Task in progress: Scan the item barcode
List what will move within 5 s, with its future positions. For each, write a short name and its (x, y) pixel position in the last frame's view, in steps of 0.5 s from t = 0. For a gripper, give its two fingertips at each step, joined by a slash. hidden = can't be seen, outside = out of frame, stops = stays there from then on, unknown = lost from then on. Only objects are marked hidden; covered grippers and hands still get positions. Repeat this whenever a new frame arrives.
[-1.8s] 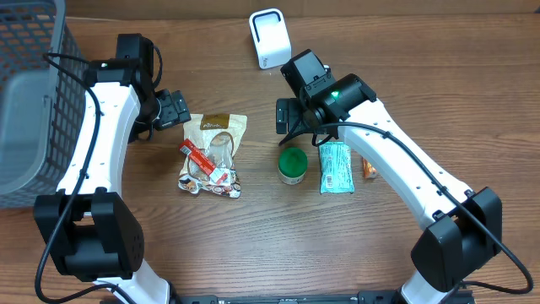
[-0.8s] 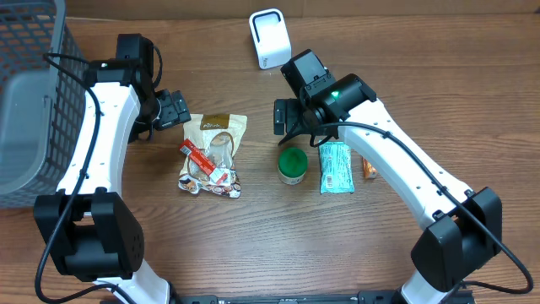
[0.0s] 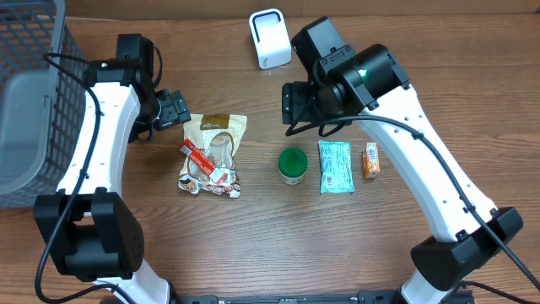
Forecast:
robot's right gripper: (287, 115)/(323, 115) (285, 140)/(327, 145) (275, 160)/(315, 163) (276, 162)/(312, 162) (278, 169)/(311, 169) (282, 172)/(308, 171) (272, 122)/(299, 117) (283, 53)/(313, 46) (259, 27)/(284, 22) (256, 8)/(280, 3) outside

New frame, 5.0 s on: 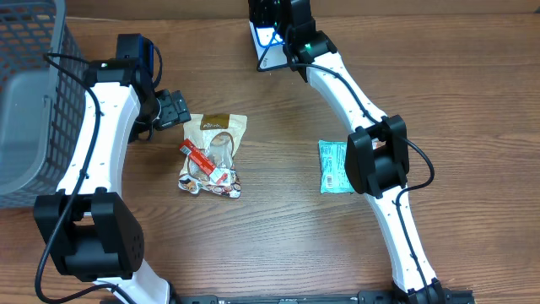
small jar with green lid: hidden (269, 13) hidden hidden (425, 78) (430, 131) (429, 145) stops
robot's right gripper: outside (257, 4)/(280, 5) (253, 1)/(275, 1) outside (411, 76)/(439, 88) (416, 134)/(439, 148) (413, 142)/(442, 158) (399, 115)/(429, 130) (288, 120)/(305, 120) (218, 170)/(234, 162) (212, 170)/(228, 161)

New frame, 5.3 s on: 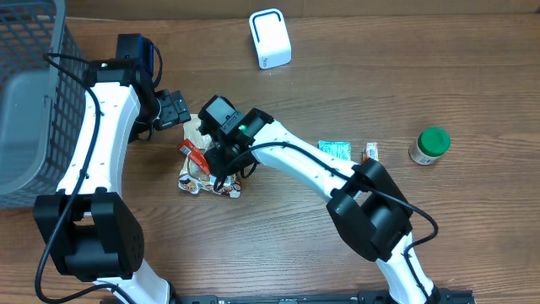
red stick packet: (203, 161) (209, 159) (216, 154) (229, 141) (256, 139) (265, 139) (261, 110) (276, 40) (288, 13) (286, 18) (287, 25)
robot's right gripper: (214, 174)/(228, 165) (219, 177)/(228, 172) (231, 173)/(231, 173) (244, 161)/(244, 161) (283, 148)/(283, 148) (293, 161)/(293, 161) (283, 132)/(283, 132) (301, 57)/(301, 57) (299, 24)/(299, 24) (302, 21)/(302, 21) (308, 42)/(308, 42)

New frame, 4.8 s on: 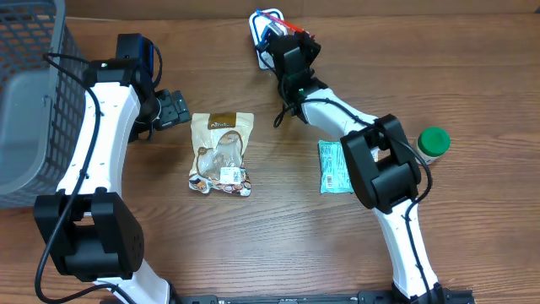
red stick packet: (284, 24) (290, 27) (292, 27) (286, 21) (327, 57) (378, 109) (392, 123) (396, 128) stops
robot's right gripper: (306, 37)/(306, 37) (310, 40)/(310, 40) (311, 41)/(311, 41) (303, 45)/(303, 45) (364, 90)/(364, 90) (389, 138)/(389, 138) (396, 143)/(396, 143) (393, 141)/(406, 141) (374, 130)/(390, 131) (312, 125)/(326, 125) (277, 140)/(297, 140)

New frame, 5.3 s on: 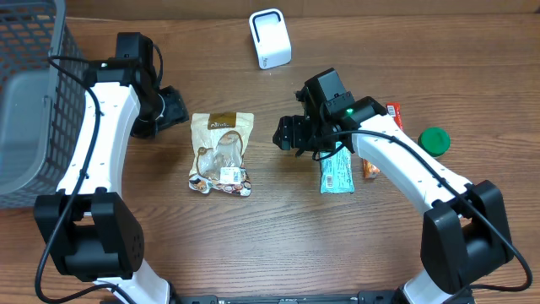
beige snack pouch with clear window: (221, 154) (221, 154) (221, 154) (240, 167) (244, 204) (244, 207) (244, 208) (244, 208) (244, 208) (243, 207) (241, 204)
robot's left gripper: (168, 127)/(184, 120) (210, 124)/(216, 122) (217, 133)/(223, 131) (239, 150)/(247, 147) (243, 185)/(249, 184) (225, 169)/(236, 168) (205, 172)/(239, 164) (214, 193)/(248, 183) (210, 220)/(244, 212) (228, 248)/(243, 244) (231, 250)/(242, 248)

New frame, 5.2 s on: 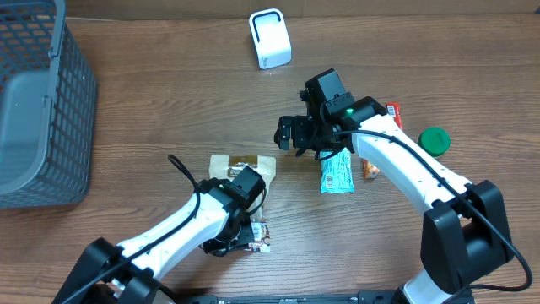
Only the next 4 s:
beige snack pouch with clear window: (240, 203) (229, 177) (229, 177) (230, 171) (231, 164) (237, 158) stops
robot's left gripper: (226, 249)/(236, 246) (207, 206)/(225, 206) (216, 213)/(224, 212) (213, 224)/(218, 223) (191, 193)/(196, 192) (176, 172)/(188, 166) (178, 181)/(198, 172) stops

